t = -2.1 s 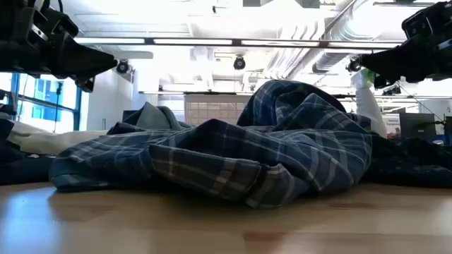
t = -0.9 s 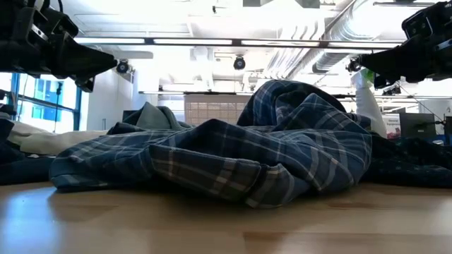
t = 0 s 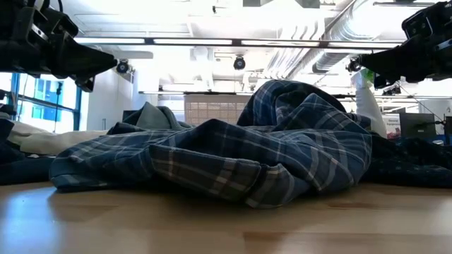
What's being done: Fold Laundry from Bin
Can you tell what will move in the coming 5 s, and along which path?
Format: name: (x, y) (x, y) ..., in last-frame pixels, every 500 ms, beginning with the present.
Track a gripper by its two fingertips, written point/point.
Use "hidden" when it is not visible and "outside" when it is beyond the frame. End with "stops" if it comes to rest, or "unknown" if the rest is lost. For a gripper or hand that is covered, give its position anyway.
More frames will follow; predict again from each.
robot's left gripper: (118, 65)/(116, 62) (118, 65)/(116, 61) (116, 63)/(114, 59) (116, 61)/(113, 57) (112, 45)/(109, 41) (116, 63)/(113, 59) (116, 63)/(114, 60) (117, 49)/(115, 46) (123, 64)/(121, 62) (131, 76)/(130, 74) (137, 54)/(136, 52)
robot's right gripper: (360, 64)/(360, 64) (360, 64)/(360, 64) (357, 63)/(357, 63) outside (328, 45)/(327, 49) (349, 92)/(353, 98) (347, 107)/(352, 109) (215, 52)/(215, 53) (312, 77)/(314, 80) (328, 133)/(328, 129) (267, 65)/(268, 65)

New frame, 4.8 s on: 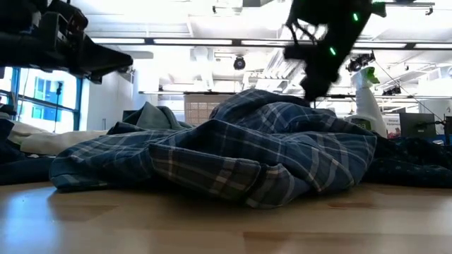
blue plaid shirt: (227, 151) (232, 139) (232, 141) (230, 146) (230, 148) (230, 148) (228, 148) (223, 145) (202, 131) (180, 133) (129, 127)
robot's left gripper: (135, 62)/(134, 60) (141, 46)/(140, 45) (142, 61)/(141, 60) (144, 71)/(143, 70) (178, 35)/(178, 34) (276, 57)/(278, 60) (307, 93)/(310, 106) (255, 73)/(255, 73) (155, 47)/(155, 47) (140, 69)/(140, 69) (141, 46)/(141, 46)
robot's right gripper: (297, 104)/(297, 104) (234, 24)/(234, 24) (276, 12)/(276, 12) outside (330, 33)/(336, 50) (379, 90)/(389, 94) (401, 114)/(411, 116) (359, 97)/(364, 101) (296, 88)/(305, 88) (213, 83)/(220, 93) (119, 42)/(126, 53)

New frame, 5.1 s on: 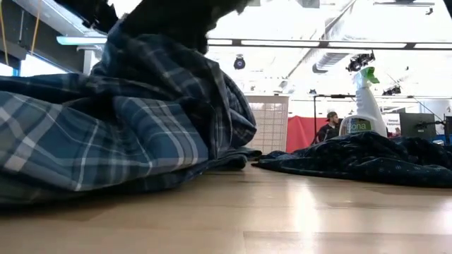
blue plaid shirt: (119, 126) (119, 126) (119, 126) (112, 129) (110, 130) (110, 132) (110, 116) (114, 114) (120, 123) (127, 123) (244, 74)
robot's left gripper: (138, 42)/(139, 41) (136, 23)/(135, 23) (212, 17)/(212, 16) (122, 73)/(122, 74) (104, 19)/(105, 16) (141, 69)/(145, 70) (160, 40)/(160, 40) outside outside outside outside
robot's right gripper: (131, 28)/(139, 41) (198, 60)/(205, 72) (278, 107)/(288, 111) (274, 113)/(281, 116) (248, 101)/(254, 105) (245, 105)/(250, 107) (245, 129)/(252, 130) (257, 38)/(263, 46) (235, 39)/(241, 55) (253, 3)/(254, 3) outside

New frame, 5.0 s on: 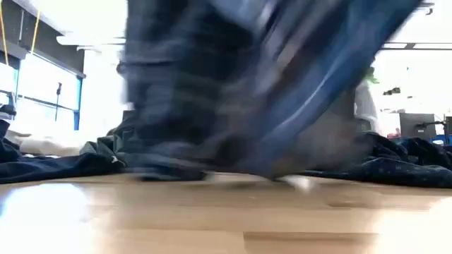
blue plaid shirt: (244, 74) (215, 95) (230, 35) (254, 25) (225, 45) (227, 89) (54, 56) (174, 116) (218, 154) (219, 164) (219, 171)
robot's left gripper: outside outside outside outside outside outside outside outside (143, 56)/(143, 56) (152, 82)/(153, 82) (143, 71)/(148, 72)
robot's right gripper: outside outside outside outside outside outside outside (297, 10)/(297, 10) (299, 68)/(299, 68) (290, 87)/(293, 87) (304, 58)/(312, 63)

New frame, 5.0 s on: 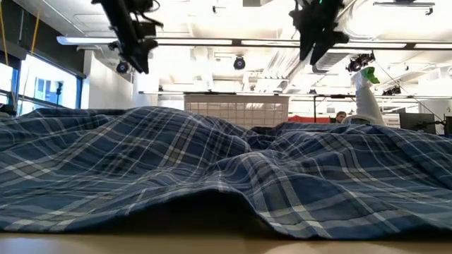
blue plaid shirt: (219, 171) (219, 171) (219, 171) (221, 168) (227, 162) (231, 160) (232, 162) (234, 163) (228, 166) (233, 164) (226, 170)
robot's left gripper: (143, 71)/(148, 72) (165, 45)/(168, 41) (177, 54)/(180, 49) (189, 46)/(192, 39) (199, 31)/(200, 25) (197, 32)/(199, 26) (233, 33)/(236, 25) (261, 79)/(258, 77) (286, 106)/(285, 109) (264, 55)/(264, 55) (212, 42)/(212, 41)
robot's right gripper: (304, 58)/(312, 63) (448, 65)/outside outside outside outside outside outside outside outside outside outside

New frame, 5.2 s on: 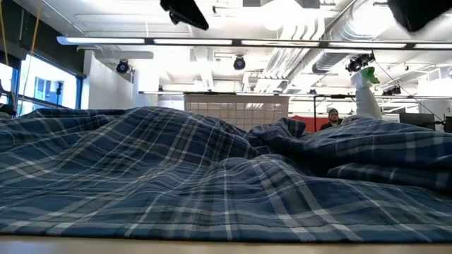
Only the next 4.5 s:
blue plaid shirt: (220, 175) (220, 175) (221, 174) (230, 168) (230, 167) (230, 165) (220, 166) (213, 160) (215, 174) (215, 174)
robot's left gripper: (207, 29)/(207, 28) (201, 29)/(201, 28) (202, 27)/(202, 26) (208, 19)/(208, 17) outside (217, 9)/(218, 8) outside outside outside (221, 41)/(222, 36)
robot's right gripper: outside outside outside outside outside outside outside (135, 11)/(135, 12) outside (332, 12)/(337, 17)

